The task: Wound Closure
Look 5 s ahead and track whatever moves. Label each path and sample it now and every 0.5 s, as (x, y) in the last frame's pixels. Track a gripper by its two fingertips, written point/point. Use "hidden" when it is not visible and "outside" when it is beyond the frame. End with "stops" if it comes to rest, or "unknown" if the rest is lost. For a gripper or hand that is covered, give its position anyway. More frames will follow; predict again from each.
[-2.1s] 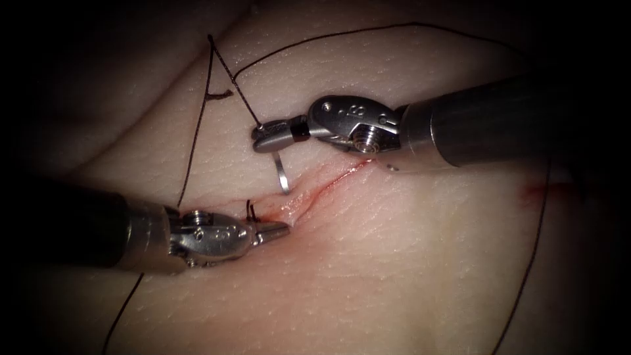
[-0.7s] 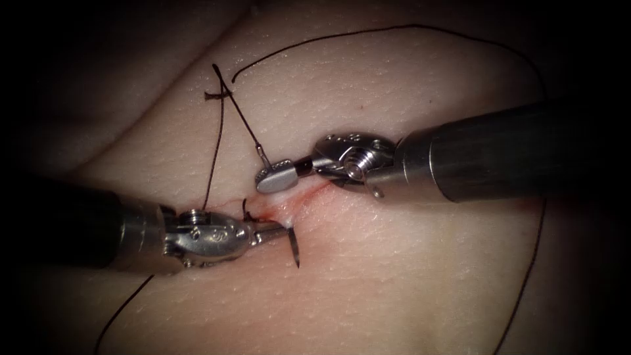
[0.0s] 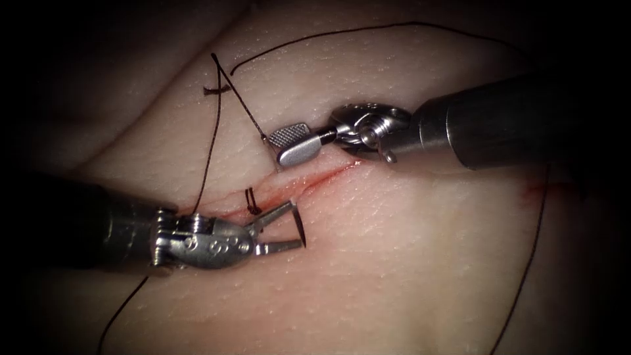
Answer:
curved suture needle: (287, 189) (287, 189) (286, 188) (288, 184) (288, 171) (288, 184) (291, 204) (297, 214) (298, 193) (288, 142) (294, 160)
left gripper: (294, 203)/(303, 244) (293, 193)/(301, 262) (307, 198)/(304, 253) (307, 181)/(310, 225) (317, 195)/(318, 208) (316, 209)/(319, 223) (316, 227)/(320, 242) (318, 240)/(321, 257) (317, 229)/(319, 248) (311, 183)/(315, 202) (319, 203)/(323, 222)
right gripper: (268, 141)/(279, 163) (272, 143)/(283, 166) (278, 134)/(288, 157) (286, 133)/(295, 155) (287, 131)/(295, 154) (299, 132)/(307, 152) (310, 133)/(319, 155) (311, 144)/(317, 161) (311, 156)/(315, 164) (315, 157)/(325, 176) (321, 148)/(332, 167)

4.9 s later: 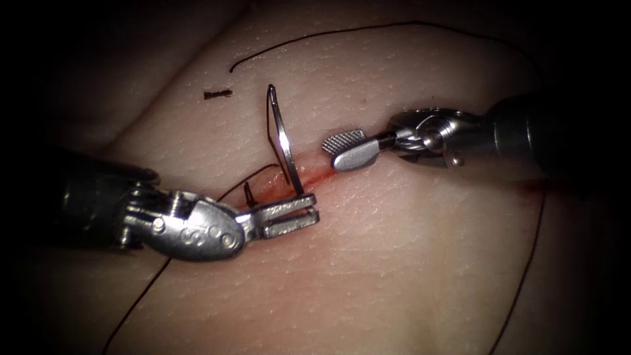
curved suture needle: (290, 156) (310, 176) (314, 174) (313, 175) (317, 174) (325, 172) (324, 190) (325, 194) (321, 191) (313, 182) (305, 176)
left gripper: (314, 199)/(318, 218) (335, 220)/(339, 238) (338, 216)/(342, 234) (337, 218)/(341, 235) (322, 219)/(328, 243) (298, 219)/(307, 256) (299, 209)/(301, 219) (293, 198)/(294, 205) (295, 194)/(295, 201) (291, 197)/(290, 205) (287, 198)/(286, 211)
right gripper: (322, 145)/(333, 165) (315, 159)/(326, 176) (294, 160)/(304, 175) (287, 164)/(292, 174) (289, 156)/(292, 165) (296, 141)/(300, 152) (292, 153)/(298, 167) (293, 154)/(299, 170) (290, 149)/(296, 166) (285, 139)/(290, 155) (278, 130)/(282, 147)

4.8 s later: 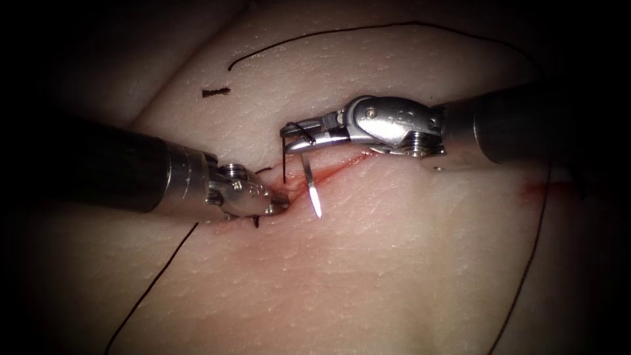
curved suture needle: (309, 177) (299, 174) (291, 178) (286, 184) (293, 188) (294, 189) (286, 187) stops
left gripper: (288, 199)/(287, 208) (286, 197)/(283, 216) (283, 193)/(282, 217) (281, 191)/(284, 216) (288, 199)/(293, 223) (303, 232)/(306, 248) (300, 237)/(303, 251) (301, 239)/(303, 250) stops
right gripper: (281, 132)/(286, 149) (273, 128)/(276, 145) (267, 131)/(270, 149) (267, 138)/(269, 156) (275, 144)/(276, 161) (275, 146)/(277, 163) (266, 146)/(268, 164) (262, 142)/(264, 159) (263, 140)/(266, 157) (255, 138)/(258, 154) (253, 142)/(258, 158)

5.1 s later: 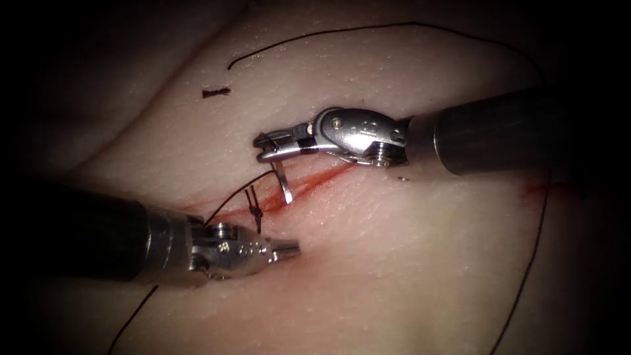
curved suture needle: (284, 184) (283, 182) (282, 176) (283, 177) (286, 190) (290, 202) (293, 214) (295, 209) (297, 204) (284, 208) (272, 212)
left gripper: (298, 244)/(300, 253) (299, 244)/(301, 253) (303, 244)/(305, 253) (300, 244)/(302, 253) (299, 246)/(301, 255) (299, 248)/(300, 257) (299, 250)/(300, 259) (295, 240)/(300, 262) (292, 229)/(300, 265) (303, 222)/(310, 251) (315, 216)/(321, 236)
right gripper: (253, 143)/(258, 159) (253, 140)/(257, 156) (252, 131)/(256, 148) (251, 135)/(255, 151) (255, 154)/(259, 169) (259, 173)/(263, 187) (262, 191)/(267, 205) (278, 182)/(284, 198) (293, 174)/(302, 190) (304, 160)/(313, 177) (316, 147)/(324, 164)

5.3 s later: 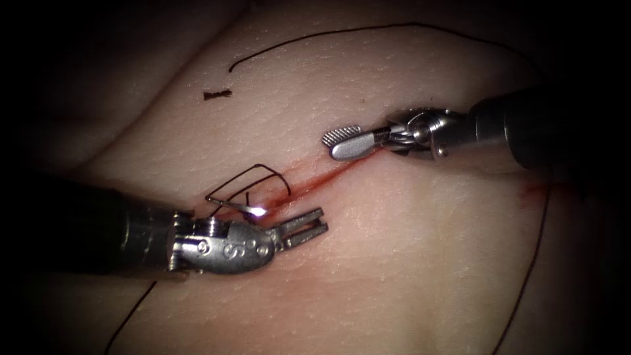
curved suture needle: (264, 214) (309, 249) (312, 278) (298, 307) (286, 313) (272, 312) (246, 282) (202, 223) (189, 244) (170, 254) (147, 257)
black suture thread: (329, 201) (333, 200) (335, 204) stops
left gripper: (321, 212)/(327, 228) (347, 263)/(349, 279) (338, 283)/(337, 298) (324, 324)/(319, 345) (317, 339)/(312, 351) (307, 345)/(302, 353) (286, 318)/(284, 340) (244, 253)/(246, 277) (231, 282)/(234, 309) (211, 296)/(215, 324) (186, 299)/(191, 327)
right gripper: (322, 139)/(331, 156) (321, 139)/(330, 156) (320, 139)/(329, 156) (307, 171)/(327, 210) (295, 186)/(314, 228) (287, 201)/(301, 240) (290, 214)/(295, 232) (309, 249)/(311, 259) (292, 317)/(296, 327) (289, 297)/(294, 321) (297, 220)/(300, 266)

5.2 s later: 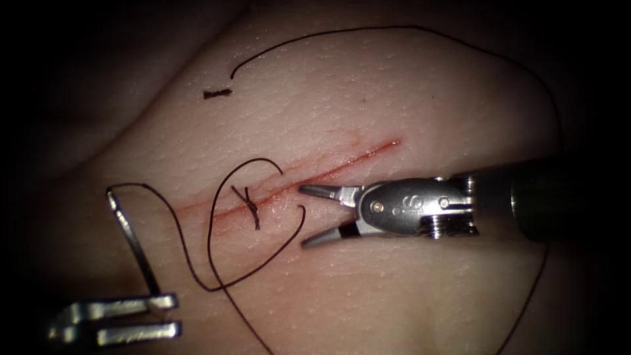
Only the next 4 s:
curved suture needle: (138, 258) (133, 256) (128, 258) (130, 263) (132, 263) (110, 241) (22, 158) (15, 153) hidden
black suture thread: (338, 205) (337, 203) (340, 204) (289, 200) (283, 191) (276, 180) (263, 166) (258, 156) (253, 152)
right gripper: (300, 188)/(303, 245) (285, 210)/(287, 225) (293, 248)/(295, 259) (289, 344)/(292, 354) (290, 305)/(295, 346) (316, 238)/(321, 309) (343, 228)/(346, 297) (336, 175)/(337, 238) (326, 163)/(321, 222)

